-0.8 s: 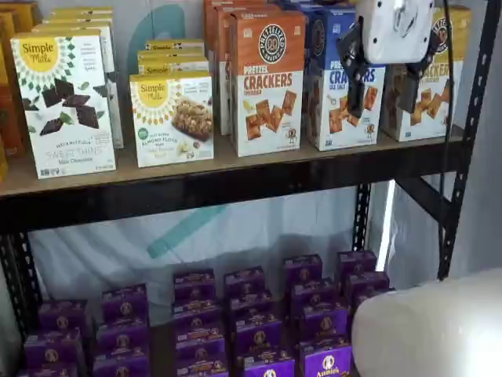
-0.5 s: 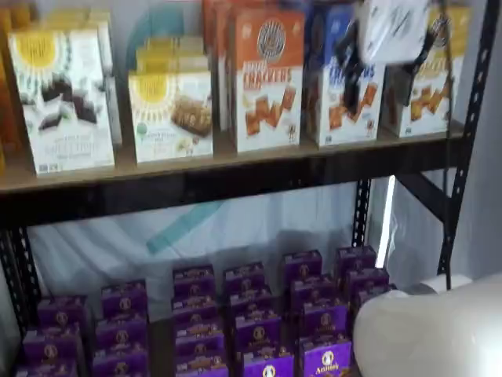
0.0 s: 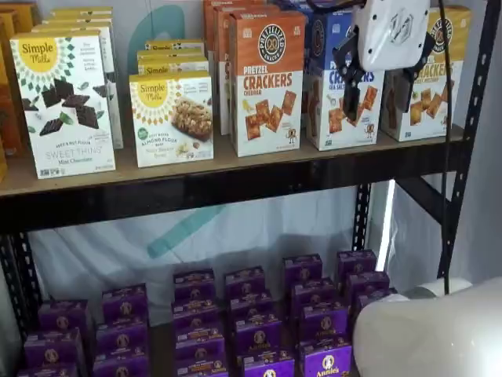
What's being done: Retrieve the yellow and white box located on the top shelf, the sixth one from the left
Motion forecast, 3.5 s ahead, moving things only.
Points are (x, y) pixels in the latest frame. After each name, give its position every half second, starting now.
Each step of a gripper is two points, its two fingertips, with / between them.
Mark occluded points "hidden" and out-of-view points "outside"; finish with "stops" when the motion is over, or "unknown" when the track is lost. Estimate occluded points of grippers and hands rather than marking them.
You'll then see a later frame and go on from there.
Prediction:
white gripper with black fingers: (352, 120)/(405, 112) (353, 137)/(405, 127) (352, 157)/(400, 148) (352, 180)/(396, 172) (353, 197)/(396, 188) (354, 203)/(398, 194) (361, 178)/(403, 169) (370, 145)/(413, 137)

